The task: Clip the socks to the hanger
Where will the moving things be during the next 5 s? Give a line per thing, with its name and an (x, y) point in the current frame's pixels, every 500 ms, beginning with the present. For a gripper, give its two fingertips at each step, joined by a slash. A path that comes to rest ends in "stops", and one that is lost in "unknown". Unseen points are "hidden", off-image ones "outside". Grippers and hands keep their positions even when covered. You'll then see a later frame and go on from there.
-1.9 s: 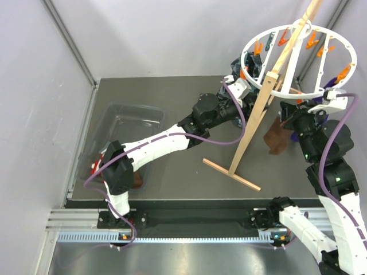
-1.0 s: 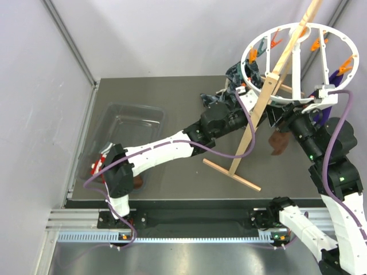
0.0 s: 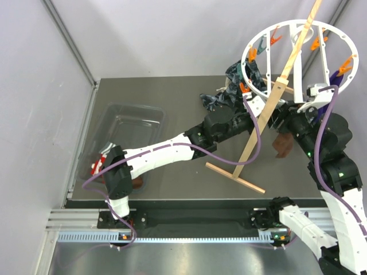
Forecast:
brown sock: (285, 136) (281, 133) (285, 130) (284, 129) (282, 133) (282, 131) stops
robot's left gripper: (270, 112)/(273, 115) (269, 111)/(272, 114) (233, 101)/(248, 113) (228, 99)/(241, 109) (256, 102)/(268, 117) (269, 108)/(271, 111) (268, 107)/(270, 110) (268, 106)/(270, 109) (252, 101)/(266, 112) (191, 102)/(206, 106) (118, 138)/(136, 131)
robot's right gripper: (265, 107)/(275, 106) (266, 104)/(272, 103) (268, 100)/(273, 100) (268, 100)/(273, 101) (267, 100)/(271, 101) (269, 100)/(272, 101) (265, 100)/(274, 103) (265, 100)/(272, 101) (270, 99)/(270, 99) stops

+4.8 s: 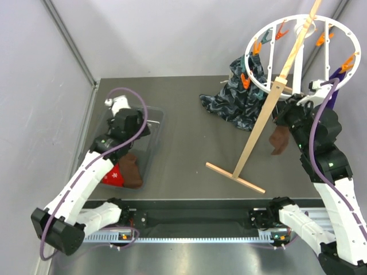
brown sock: (281, 133) (278, 128) (278, 129) (278, 129) (277, 131) (275, 130) stops
brown sock: (126, 165) (126, 165) (126, 164) (126, 163) (138, 154) (178, 123) (245, 136) (238, 139) (237, 135) (241, 136) (245, 135)
robot's left gripper: (127, 131)/(145, 126) (118, 150)/(129, 142) (109, 148)/(116, 140) (112, 141)/(113, 140) (133, 122)/(133, 122) (200, 103)/(200, 103) (242, 114)/(242, 114) (254, 118)/(254, 118) (250, 113)/(250, 113) (252, 113)/(252, 113) (253, 112)/(253, 112)
robot's right gripper: (271, 100)/(271, 100) (269, 99)/(269, 99) (269, 99)/(269, 99) (268, 99)/(268, 99) (268, 100)/(268, 100) (264, 99)/(264, 99) stops

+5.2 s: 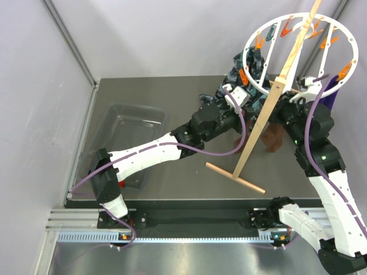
white round clip hanger: (300, 56) (301, 57) (302, 58) (302, 60) (303, 59) (303, 59) (302, 60) (301, 63) (299, 67) (300, 66) (301, 63)
brown sock: (274, 131) (277, 132) (276, 133) (273, 135) (282, 134) (286, 136) (285, 135) (283, 137) (280, 141) (282, 141) (287, 137)
brown sock: (245, 133) (243, 132) (244, 133) (248, 137) (260, 138) (264, 137) (264, 137) (262, 136) (258, 134) (260, 134) (266, 135)
dark patterned cloth: (241, 94) (241, 95) (241, 95) (242, 95) (240, 96) (240, 97) (240, 97) (241, 98) (243, 100) (243, 101) (240, 101)
robot's left gripper: (255, 111)/(255, 111) (255, 111)/(255, 111) (257, 112)/(257, 112) (259, 113)/(261, 115) (232, 103)/(246, 111) (246, 99)/(260, 110) (252, 92)/(262, 98) (257, 100)/(258, 101) (253, 102)/(255, 104) (256, 106)/(258, 108) (261, 109)/(263, 111)
robot's right gripper: (262, 99)/(262, 99) (258, 100)/(266, 101) (259, 102)/(268, 103) (263, 106)/(263, 106) (274, 110)/(274, 110) (277, 112)/(277, 112) (277, 112)/(277, 112) (278, 113)/(278, 113) (283, 113)/(285, 114) (262, 117)/(262, 117) (264, 104)/(264, 104)

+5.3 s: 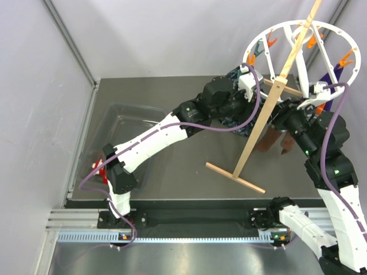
white round clip hanger: (302, 61) (299, 58) (298, 56) (300, 54) (303, 53) (304, 53) stops
brown sock: (290, 135) (289, 135) (288, 133) (286, 129) (283, 125) (286, 123) (290, 122) (289, 123) (286, 125) (285, 128) (288, 126)
brown sock: (270, 136) (269, 135) (269, 131) (269, 127) (268, 123) (270, 122) (272, 123) (270, 123) (267, 123) stops
purple cloth: (326, 93) (325, 91) (324, 91) (325, 91) (326, 91) (327, 91) (328, 91) (325, 94) (321, 99) stops
robot's left gripper: (260, 109)/(262, 111) (259, 106)/(260, 108) (259, 104)/(261, 106) (249, 98)/(263, 110) (159, 113)/(173, 112) (106, 144)/(120, 137) (165, 105)/(179, 106) (237, 80)/(249, 89) (256, 83)/(266, 94) (261, 84)/(270, 95) (261, 89)/(263, 91)
robot's right gripper: (261, 103)/(267, 103) (260, 100)/(269, 101) (258, 95)/(267, 97) (263, 91)/(263, 91) (258, 92)/(258, 92) (250, 95)/(250, 95) (264, 93)/(264, 93) (274, 91)/(277, 91) (268, 90)/(277, 91) (269, 91)/(278, 92) (266, 92)/(275, 93)

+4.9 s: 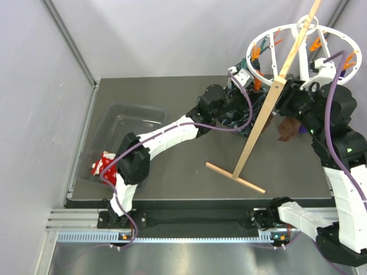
brown sock: (289, 124) (285, 132) (286, 130) (284, 129) (284, 129) (284, 130) (284, 131) (284, 131) (284, 129) (284, 129) (287, 124)
purple cloth: (321, 102) (318, 103) (325, 98) (330, 95) (331, 96) (330, 96) (329, 96) (327, 96) (323, 96) (322, 96) (322, 92)
robot's left gripper: (262, 89)/(264, 91) (261, 90)/(264, 93) (263, 92)/(264, 94) (253, 91)/(259, 96) (254, 86)/(263, 93) (261, 86)/(263, 89) (261, 92)/(264, 94) stops
robot's right gripper: (267, 92)/(276, 93) (266, 95)/(274, 96) (262, 99)/(267, 100) (271, 99)/(271, 99) (272, 99)/(272, 99) (272, 100)/(272, 100) (271, 98)/(272, 98) (257, 102)/(259, 102) (263, 95)/(265, 96) (265, 93)/(268, 93) (266, 87)/(269, 88)

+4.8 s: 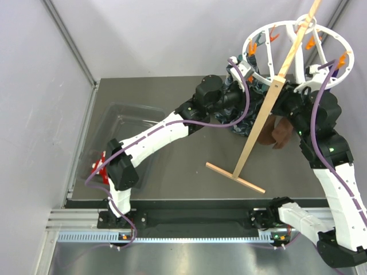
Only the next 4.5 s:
white round clip hanger: (298, 54) (301, 53) (301, 52) (301, 50) (303, 52) (304, 51) (304, 50) (304, 50) (304, 50) (301, 48)
brown sock: (284, 129) (286, 125) (285, 126) (286, 122) (285, 128) (286, 128) (285, 128) (287, 122) stops
brown sock: (267, 127) (269, 121) (270, 119) (267, 117) (266, 123) (266, 123) (267, 122) (265, 117) stops
purple cloth: (322, 96) (323, 91) (324, 90) (324, 90) (325, 91) (325, 90) (326, 90) (326, 89) (326, 89) (322, 87)
robot's left gripper: (263, 92)/(265, 95) (265, 92)/(267, 95) (263, 91)/(266, 93) (255, 95)/(265, 104) (253, 88)/(262, 95) (255, 84)/(263, 90) (261, 85)/(263, 87) stops
robot's right gripper: (265, 90)/(269, 91) (266, 84)/(270, 85) (265, 82)/(265, 82) (263, 81)/(263, 81) (266, 81)/(266, 81) (266, 83)/(266, 83) (263, 82)/(269, 85) (261, 82)/(267, 85) (261, 80)/(267, 82) (259, 76)/(265, 79)

